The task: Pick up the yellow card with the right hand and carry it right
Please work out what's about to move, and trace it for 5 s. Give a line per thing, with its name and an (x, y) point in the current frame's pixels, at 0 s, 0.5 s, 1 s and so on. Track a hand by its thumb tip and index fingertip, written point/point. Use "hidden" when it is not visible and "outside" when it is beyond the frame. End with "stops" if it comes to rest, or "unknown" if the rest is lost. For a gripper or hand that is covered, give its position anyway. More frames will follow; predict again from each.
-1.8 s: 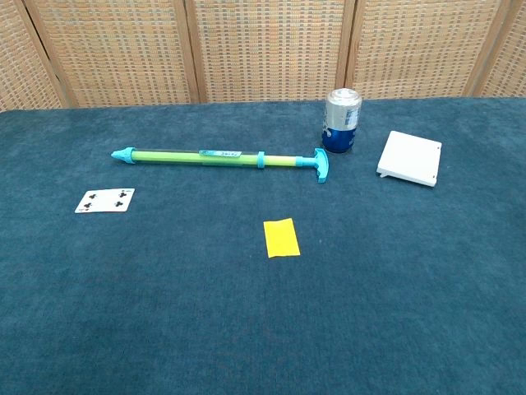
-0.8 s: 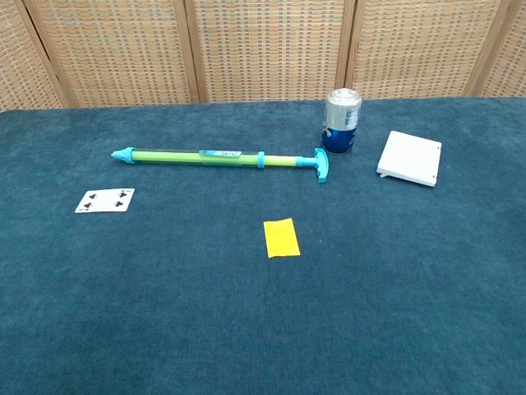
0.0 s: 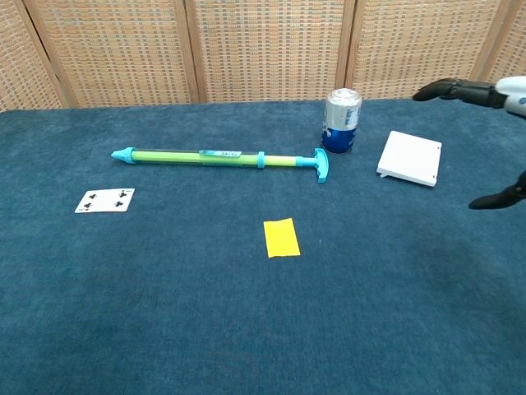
yellow card: (281, 238) (281, 238) (281, 238) (281, 238) (281, 238) (281, 238) (281, 237) (283, 225) (282, 228) (281, 235) (281, 235)
five-fingered robot hand: (471, 206)/(414, 97) (362, 234)/(307, 119) (302, 244)/(270, 142) (285, 255)/(259, 158) (270, 265)/(247, 174) (275, 264)/(253, 178) (276, 255)/(261, 173) (283, 227)/(268, 166) (291, 212)/(272, 165) (294, 222)/(275, 167) (280, 251)/(266, 196)

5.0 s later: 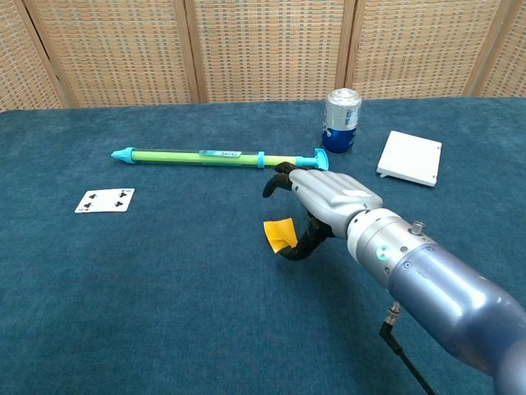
yellow card: (281, 235) (281, 235) (280, 233) (280, 231) (281, 229) (281, 229) (280, 228) (280, 226) (280, 216) (272, 187) (286, 164)
five-fingered robot hand: (280, 251)/(265, 195) (279, 253)/(268, 209) (279, 248)/(273, 211) (285, 243)/(281, 227) (285, 239)/(283, 227) (284, 238)/(286, 229) (285, 238)/(288, 232) (285, 233)/(289, 227) (283, 214)/(287, 208) (276, 185)/(280, 179) (293, 162)/(298, 157)

